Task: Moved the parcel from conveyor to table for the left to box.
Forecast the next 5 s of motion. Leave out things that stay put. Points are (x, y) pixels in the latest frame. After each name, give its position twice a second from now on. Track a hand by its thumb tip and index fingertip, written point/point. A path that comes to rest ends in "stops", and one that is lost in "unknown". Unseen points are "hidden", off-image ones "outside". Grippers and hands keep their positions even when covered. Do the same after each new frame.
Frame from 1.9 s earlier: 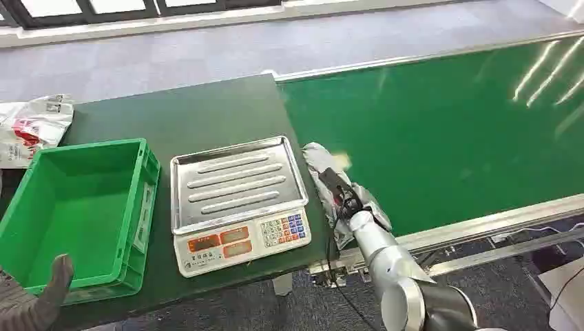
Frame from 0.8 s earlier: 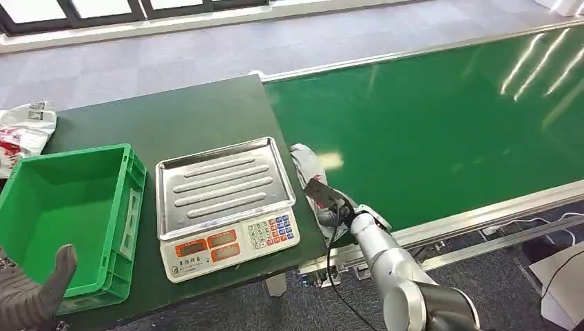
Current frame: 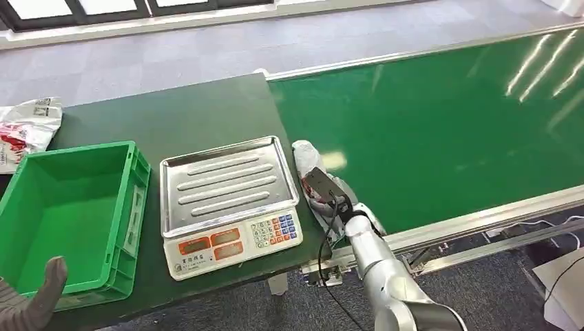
white plastic parcel: (329, 192) (327, 187) (433, 149) (350, 159) (294, 172) stops
left robot hand: (57, 260)/(0, 272) (52, 265)/(0, 280) (64, 265)/(0, 274) (78, 258)/(0, 239) (95, 247)/(2, 209) (99, 247)/(7, 211) (93, 258)/(0, 235) (99, 259)/(0, 233) (97, 260)/(0, 239) (88, 261)/(0, 245) (83, 262)/(0, 247)
right robot hand: (311, 198)/(331, 179) (317, 186)/(336, 160) (410, 135)/(459, 116) (327, 127)/(359, 93) (242, 128)/(259, 85) (215, 136)/(237, 83) (271, 110)/(333, 61) (389, 79)/(530, 33) (378, 84)/(494, 40) (318, 136)/(382, 100) (289, 160)/(329, 131)

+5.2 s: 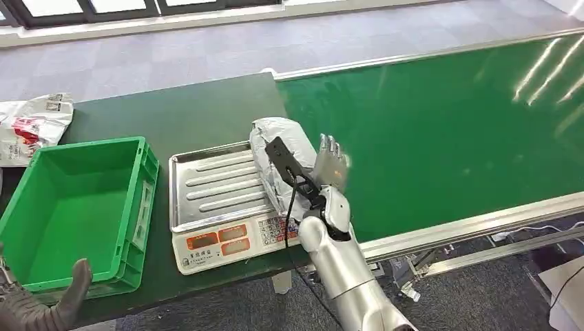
white plastic parcel: (292, 172) (267, 178) (234, 189) (226, 193) (226, 193) (226, 193) (226, 193) (230, 192) (231, 192) (219, 195) (212, 190)
left robot hand: (82, 262)/(0, 247) (88, 257)/(0, 238) (90, 253)/(0, 230) (92, 247)/(2, 223) (102, 244)/(8, 214) (123, 241)/(38, 204) (192, 239)/(169, 193) (225, 234)/(234, 193) (229, 230)/(239, 195) (224, 218)/(229, 200) (220, 213)/(221, 194)
right robot hand: (287, 162)/(323, 135) (257, 176)/(285, 146) (214, 205)/(217, 159) (240, 205)/(251, 161) (357, 154)/(435, 142) (442, 112)/(577, 120) (405, 107)/(550, 86) (387, 105)/(530, 72) (384, 104)/(522, 70) (374, 104)/(501, 68) (364, 104)/(478, 67)

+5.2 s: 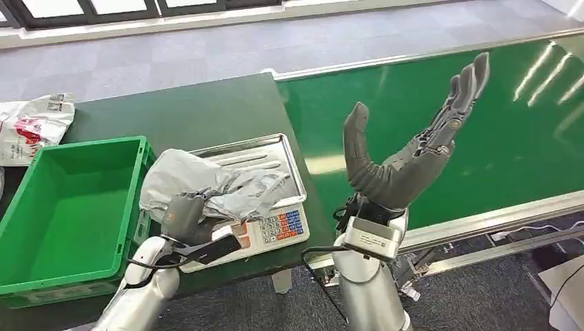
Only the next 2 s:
white plastic parcel: (209, 187) (133, 154) (111, 157) (64, 178) (16, 199)
left robot hand: (219, 210)/(217, 192) (119, 169)/(99, 160) (89, 174)/(68, 162) (54, 195)/(34, 182) (18, 216)/(0, 203)
right robot hand: (360, 104)/(469, 67) (367, 104)/(475, 69) (367, 104)/(476, 69) (373, 104)/(486, 70) (380, 104)/(495, 71)

